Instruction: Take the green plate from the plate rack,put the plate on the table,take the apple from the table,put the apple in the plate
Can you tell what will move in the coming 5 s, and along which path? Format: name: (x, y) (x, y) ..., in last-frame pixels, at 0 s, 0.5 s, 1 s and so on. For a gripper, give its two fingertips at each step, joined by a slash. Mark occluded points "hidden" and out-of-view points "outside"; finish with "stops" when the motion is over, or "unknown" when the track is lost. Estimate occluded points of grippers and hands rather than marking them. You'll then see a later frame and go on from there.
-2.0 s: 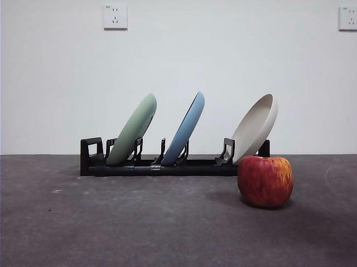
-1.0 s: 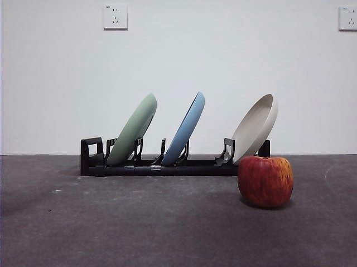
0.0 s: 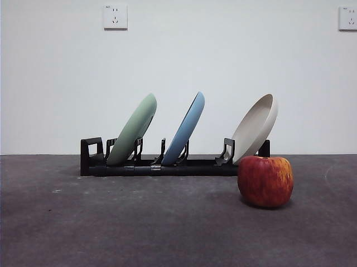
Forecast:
green plate: (132, 129) (132, 129) (132, 129) (132, 129) (132, 129) (132, 125) (131, 103) (119, 48) (119, 83) (134, 177) (144, 193)
left gripper: outside outside (90, 39)/(122, 15) (129, 93)/(161, 87) (137, 113)/(163, 112) (143, 106)/(151, 108) (140, 81)/(148, 84) (132, 22)/(140, 26) (139, 70)/(146, 76) (144, 178)/(155, 188) (148, 202)/(164, 213)

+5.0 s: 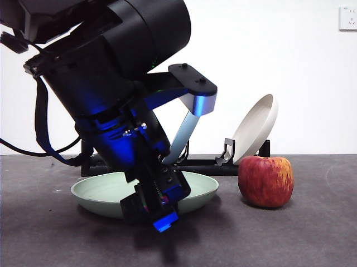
red apple: (266, 181) (266, 181) (266, 181) (266, 182) (267, 182) (213, 153) (166, 164) (166, 176) stops
left gripper: (148, 203)/(165, 214) (180, 89)/(188, 94) outside outside outside outside outside outside outside outside outside
right gripper: outside outside (265, 117)/(310, 134) (244, 174)/(296, 175) (242, 184)/(292, 180) (189, 155)/(238, 151) (141, 167)/(190, 162) (141, 174)/(192, 169) (166, 129)/(220, 137) (228, 51)/(282, 87) outside

